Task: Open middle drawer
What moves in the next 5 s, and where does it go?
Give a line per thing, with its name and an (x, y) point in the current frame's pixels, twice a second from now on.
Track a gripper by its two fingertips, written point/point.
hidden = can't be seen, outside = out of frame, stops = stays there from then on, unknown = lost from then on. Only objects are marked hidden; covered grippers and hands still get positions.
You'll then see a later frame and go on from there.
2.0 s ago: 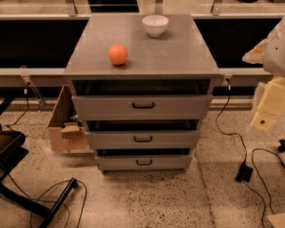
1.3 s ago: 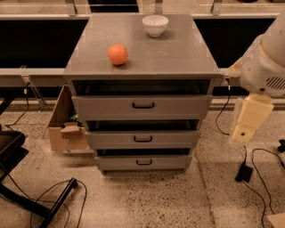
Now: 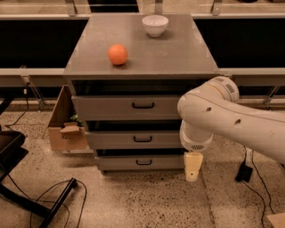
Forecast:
robot gripper: (185, 125)/(191, 180) (184, 126)/(190, 180) (181, 130)/(186, 180) (178, 131)/(183, 176) (177, 129)/(181, 170) (177, 125)/(179, 164) (176, 123)/(178, 160) (175, 123)/(176, 159) (174, 123)/(174, 158) (173, 128)/(173, 158) (173, 139)/(174, 151)

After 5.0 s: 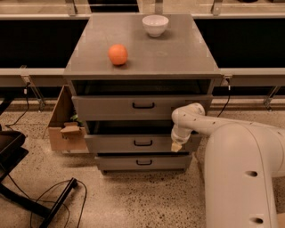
grey drawer with black handle: (142, 138) (143, 142) (143, 143) (143, 142) (143, 141) (143, 142) (143, 143) (143, 145) stops
robot gripper: (173, 139)/(174, 151) (175, 145)/(176, 152) (175, 142)/(176, 154) (175, 134)/(174, 158) (174, 126)/(173, 161) (175, 135)/(175, 162) (176, 145)/(177, 163) (177, 153)/(178, 158) (178, 155)/(179, 162) (179, 155)/(180, 160) (182, 156)/(183, 160)

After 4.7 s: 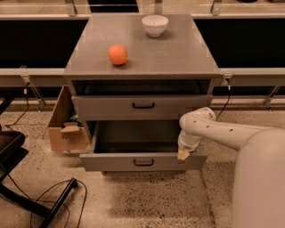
robot gripper: (180, 155)/(180, 159) (184, 157)/(184, 160) (187, 158)/(188, 161) (205, 167)/(206, 170) (213, 173)/(214, 176) (201, 161)/(201, 179) (190, 150)/(188, 182) (181, 144)/(178, 183) (179, 147)/(177, 182) (176, 151)/(175, 181) (176, 157)/(176, 179)

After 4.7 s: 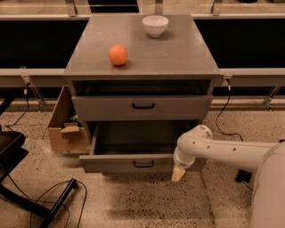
grey drawer with black handle: (143, 148) (143, 150) (143, 153) (143, 155) (144, 157) (144, 157) (144, 158) (144, 159) (143, 160) stops
robot gripper: (175, 152)/(175, 180) (176, 159)/(176, 179) (177, 166)/(178, 177) (178, 171)/(179, 177) (179, 175)/(180, 180) (180, 176)/(180, 181) (180, 177)/(181, 183) (181, 179)/(182, 184) (181, 180)/(182, 185) (182, 181)/(182, 187) (183, 182)/(183, 187)

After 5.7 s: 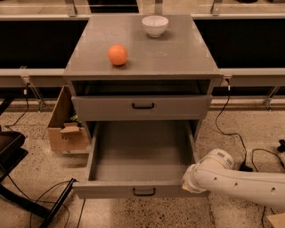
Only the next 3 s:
robot gripper: (183, 183)/(184, 188) (194, 194)/(194, 199) (205, 204)/(206, 209) (205, 202)/(205, 210) (210, 188)/(208, 220) (218, 168)/(217, 222) (231, 142)/(233, 204)

